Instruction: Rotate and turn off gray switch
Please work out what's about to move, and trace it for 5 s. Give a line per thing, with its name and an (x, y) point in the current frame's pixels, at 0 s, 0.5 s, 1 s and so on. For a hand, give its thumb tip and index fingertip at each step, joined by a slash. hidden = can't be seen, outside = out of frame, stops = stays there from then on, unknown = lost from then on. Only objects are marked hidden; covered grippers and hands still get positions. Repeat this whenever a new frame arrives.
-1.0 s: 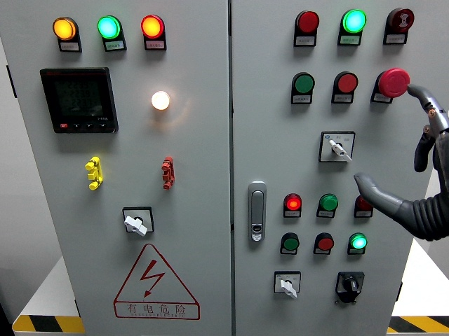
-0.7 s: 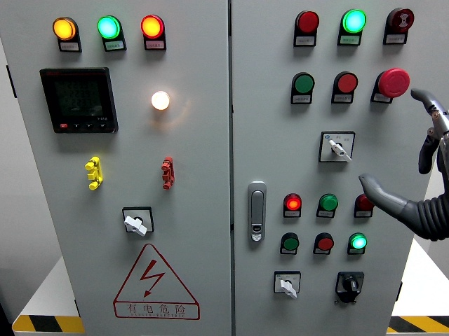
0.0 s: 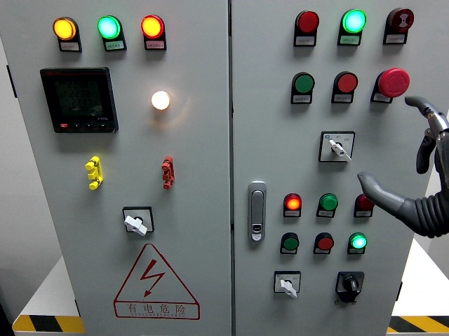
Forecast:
gray robot hand: (360, 175)/(407, 100) (357, 165)/(396, 125) (348, 163)/(385, 149) (331, 161)/(367, 149) (322, 159)/(358, 150) (320, 158)/(355, 151) (317, 159)/(354, 154) (316, 158)/(352, 155) (311, 158)/(349, 156) (312, 158)/(349, 157) (314, 153)/(349, 157)

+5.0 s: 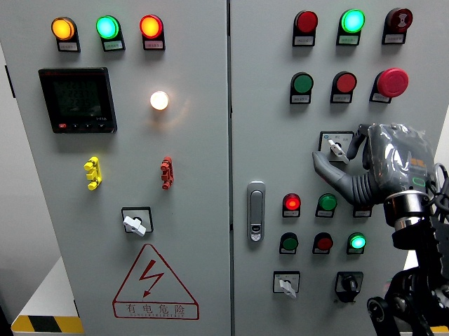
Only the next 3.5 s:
gray robot hand: (314, 153)/(349, 157) (317, 148)/(348, 156) (326, 143)/(348, 158) (333, 142)/(347, 160) (341, 138)/(351, 157) (356, 134)/(360, 150) (373, 138)/(372, 137) (364, 153)/(385, 114)

